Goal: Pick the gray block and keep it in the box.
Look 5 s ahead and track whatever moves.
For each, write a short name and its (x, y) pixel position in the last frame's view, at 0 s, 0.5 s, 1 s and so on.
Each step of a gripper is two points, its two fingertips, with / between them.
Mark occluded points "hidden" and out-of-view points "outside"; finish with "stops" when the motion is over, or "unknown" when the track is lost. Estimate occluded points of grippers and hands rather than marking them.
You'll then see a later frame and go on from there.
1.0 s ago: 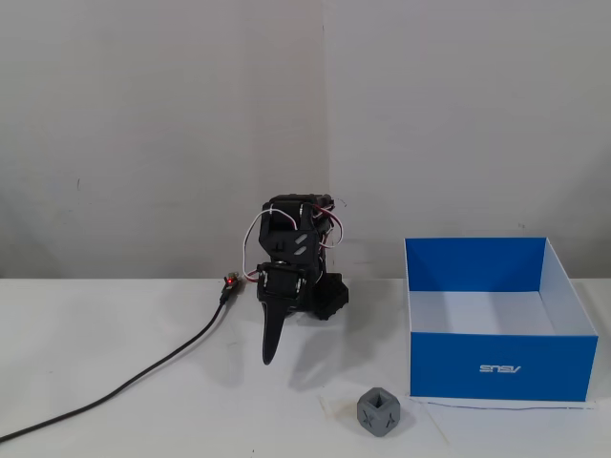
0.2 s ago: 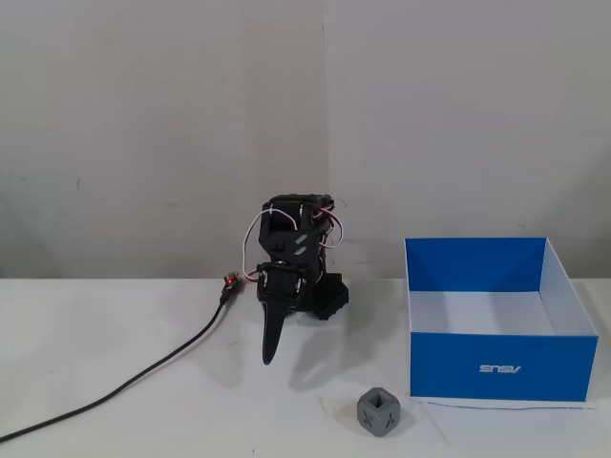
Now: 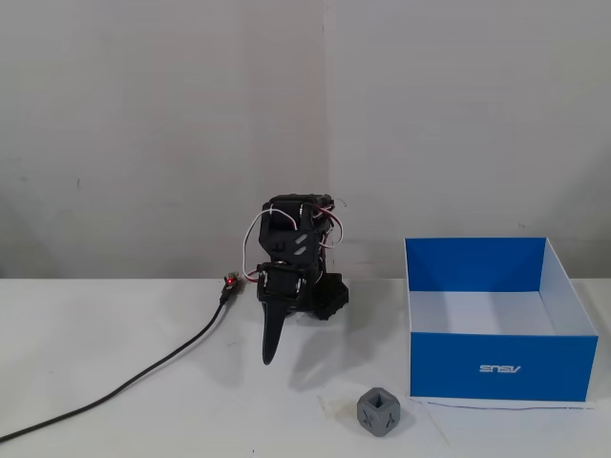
gray block: (378, 411) (378, 411) (378, 411) (378, 411) (378, 411) (378, 411) (378, 411) (378, 411) (376, 409) (386, 386) (418, 335)
gripper: (272, 367)/(272, 367) (272, 367)/(272, 367) (275, 367)/(275, 367) (299, 349)/(299, 349) (323, 351)/(323, 351) (346, 363)/(350, 374) (362, 376)/(374, 404) (373, 389)/(386, 421) (377, 403)/(389, 432) (379, 406)/(384, 420) (407, 353)/(416, 364)

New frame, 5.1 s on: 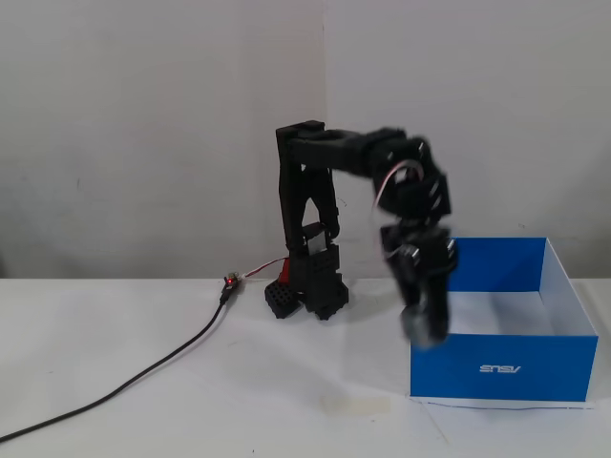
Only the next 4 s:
gray block: (424, 324) (496, 268) (513, 292) stops
gripper: (423, 333)/(435, 342) (479, 250)/(517, 249) (464, 260)/(465, 260) (352, 322)/(352, 322) (275, 362)/(275, 362) (284, 366)/(284, 366) (289, 366)/(289, 366) (282, 366)/(282, 366) (282, 366)/(282, 366)

